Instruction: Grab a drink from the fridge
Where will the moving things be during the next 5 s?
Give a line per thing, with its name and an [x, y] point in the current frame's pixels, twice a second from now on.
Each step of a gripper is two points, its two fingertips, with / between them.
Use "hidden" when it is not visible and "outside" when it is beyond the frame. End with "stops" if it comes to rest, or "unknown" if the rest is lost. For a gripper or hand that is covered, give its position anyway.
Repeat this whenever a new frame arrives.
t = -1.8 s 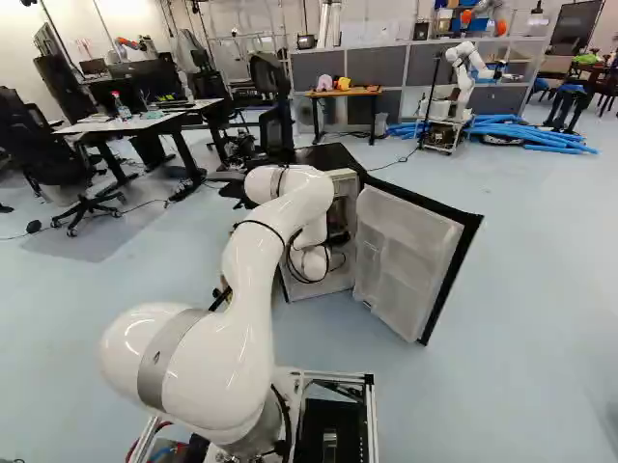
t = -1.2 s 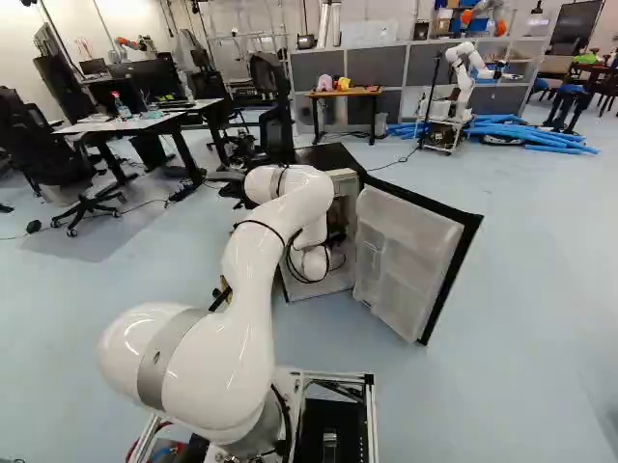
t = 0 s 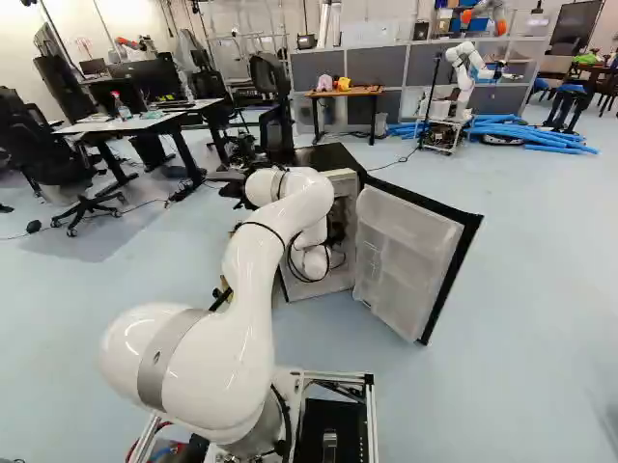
gripper: [317, 226]/[343, 225] [318, 224]/[343, 223] [319, 222]/[343, 220] [322, 221]/[342, 219] [325, 221]/[339, 218] [326, 221]/[338, 218] [324, 219]/[336, 217] [321, 221]/[333, 219] [317, 224]/[330, 222] [314, 227]/[327, 225] [311, 228]/[324, 226]

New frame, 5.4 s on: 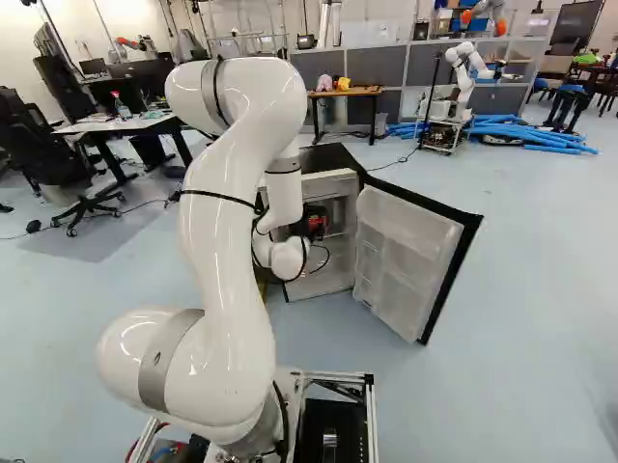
red soda can: [315, 226] [309, 226] [302, 223] [298, 216] [296, 206] [296, 194] [297, 182] [298, 170] [299, 160] [297, 155] [294, 152]
gripper: [308, 228]/[323, 226] [301, 227]/[316, 226] [295, 225]/[310, 223] [290, 218]/[305, 216] [289, 208]/[304, 206] [289, 196]/[304, 194] [289, 184]/[305, 182] [291, 172]/[306, 170] [291, 162]/[307, 160] [289, 157]/[306, 155] [286, 154]/[303, 152]

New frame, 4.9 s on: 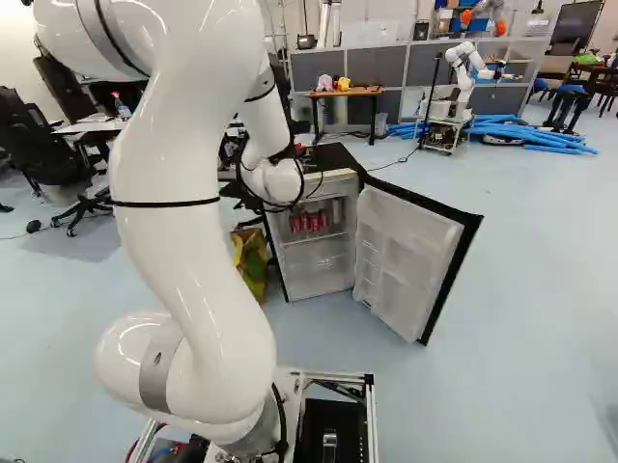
gripper: [287, 154]/[303, 152] [285, 153]/[301, 151] [284, 154]/[300, 152] [284, 154]/[299, 152] [283, 154]/[299, 152] [283, 154]/[299, 152] [281, 155]/[301, 152] [276, 156]/[307, 152] [271, 157]/[312, 152] stops

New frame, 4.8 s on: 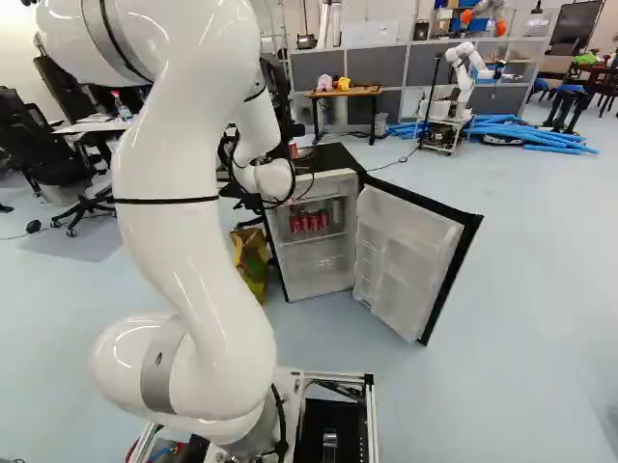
gripper: [269, 158]/[312, 154] [272, 162]/[317, 159] [285, 169]/[331, 168] [298, 176]/[345, 177] [310, 176]/[358, 182] [322, 177]/[371, 186] [339, 177]/[386, 188] [353, 171]/[402, 183] [368, 167]/[417, 179] [383, 168]/[432, 182] [390, 167]/[440, 181]

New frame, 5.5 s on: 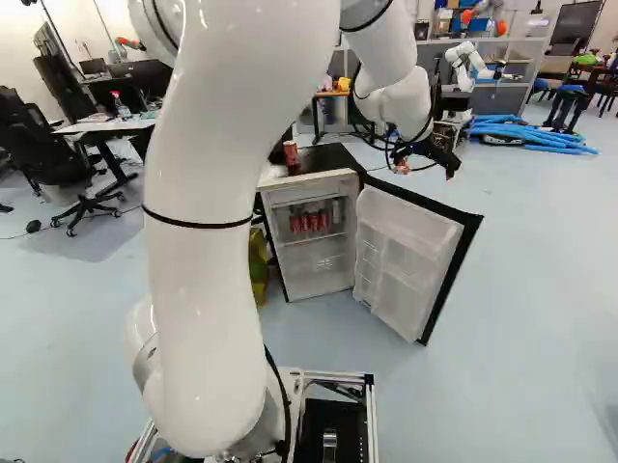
mini fridge door: [410, 260] [410, 260] [410, 260] [410, 260] [410, 260] [410, 260] [410, 260] [410, 260] [410, 260] [403, 262] [394, 264]
gripper: [397, 167]/[448, 179] [401, 163]/[449, 176] [401, 161]/[448, 176] [401, 173]/[444, 187] [404, 184]/[443, 200] [403, 188]/[442, 204] [403, 188]/[443, 204] [402, 190]/[443, 206] [401, 192]/[443, 208] [398, 196]/[440, 213] [394, 201]/[435, 220]

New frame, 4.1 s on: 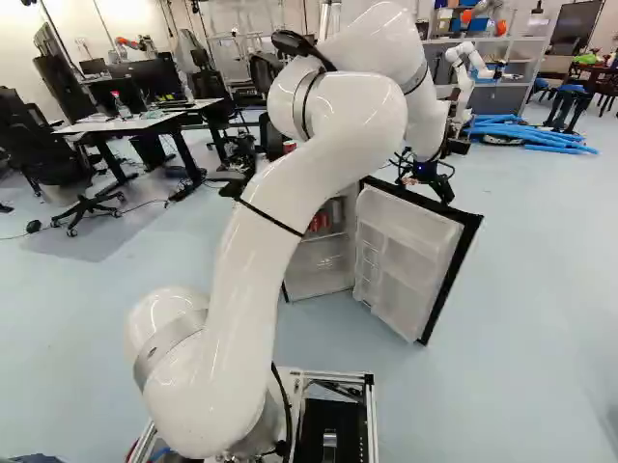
mini fridge door: [410, 260] [402, 262] [393, 264] [378, 266] [359, 267] [345, 267] [336, 265] [330, 264] [325, 261] [321, 258] [318, 253]
gripper: [401, 192]/[443, 208] [397, 197]/[439, 215] [393, 202]/[434, 221] [387, 208]/[427, 227] [377, 214]/[417, 232] [367, 219]/[406, 236] [355, 222]/[394, 238] [343, 223]/[384, 238] [331, 225]/[372, 237] [319, 223]/[359, 233] [307, 218]/[346, 228]

